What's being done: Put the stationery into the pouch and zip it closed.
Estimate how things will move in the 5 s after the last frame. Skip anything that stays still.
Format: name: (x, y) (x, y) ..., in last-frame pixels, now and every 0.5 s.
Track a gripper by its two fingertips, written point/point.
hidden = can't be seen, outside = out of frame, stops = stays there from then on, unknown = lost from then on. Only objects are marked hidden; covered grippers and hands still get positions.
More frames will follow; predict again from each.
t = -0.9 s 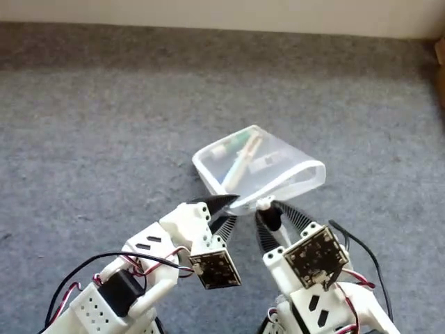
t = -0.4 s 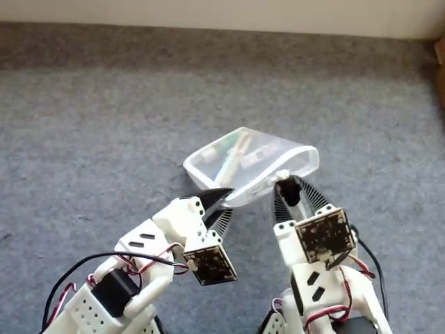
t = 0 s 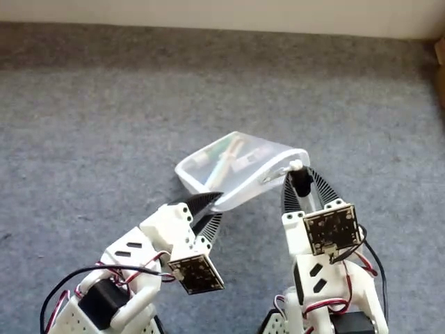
translucent zip pouch: (238, 169) (236, 167) (227, 160) (214, 148) (183, 131) (159, 125) (163, 137) (173, 146) (186, 157) (206, 169) (214, 173)
green glue stick: (211, 152) (210, 152) hidden hidden hidden hidden (127, 158) (127, 155) hidden (188, 128) (188, 128)
beige pen: (225, 165) (222, 163) hidden hidden hidden hidden (157, 148) (158, 148) hidden (216, 164) (216, 164)
white eraser: (248, 159) (244, 158) hidden hidden hidden hidden (173, 127) (181, 134) hidden (205, 182) (205, 182)
left gripper: (224, 193)/(223, 207) (219, 189)/(219, 203) (200, 175)/(204, 187) (187, 167)/(193, 177) (161, 151)/(169, 159) (148, 140)/(157, 148) (169, 146)/(176, 156) (183, 153)/(197, 168) (177, 155)/(207, 170) (161, 153)/(198, 164) (130, 145)/(148, 149)
right gripper: (289, 173)/(306, 166) (307, 159)/(324, 155) (308, 155)/(325, 151) (318, 159)/(346, 155) (307, 167)/(341, 160) (298, 172)/(334, 162) (298, 171)/(333, 162) (298, 170)/(333, 161) (298, 169)/(334, 159) (298, 168)/(334, 159) (295, 168)/(312, 164)

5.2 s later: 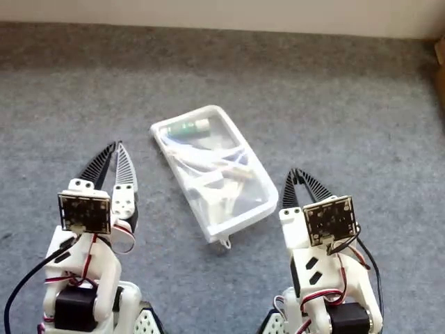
left gripper: (115, 141)/(120, 141) (117, 157)/(123, 156) (120, 172)/(125, 171) (122, 188)/(128, 186) (123, 202)/(128, 201) (123, 216)/(129, 216) stops
right gripper: (292, 168)/(297, 168) (285, 180)/(289, 179) (277, 192)/(282, 190) (270, 203)/(275, 202) (269, 219)/(274, 218) (268, 235)/(273, 234) stops

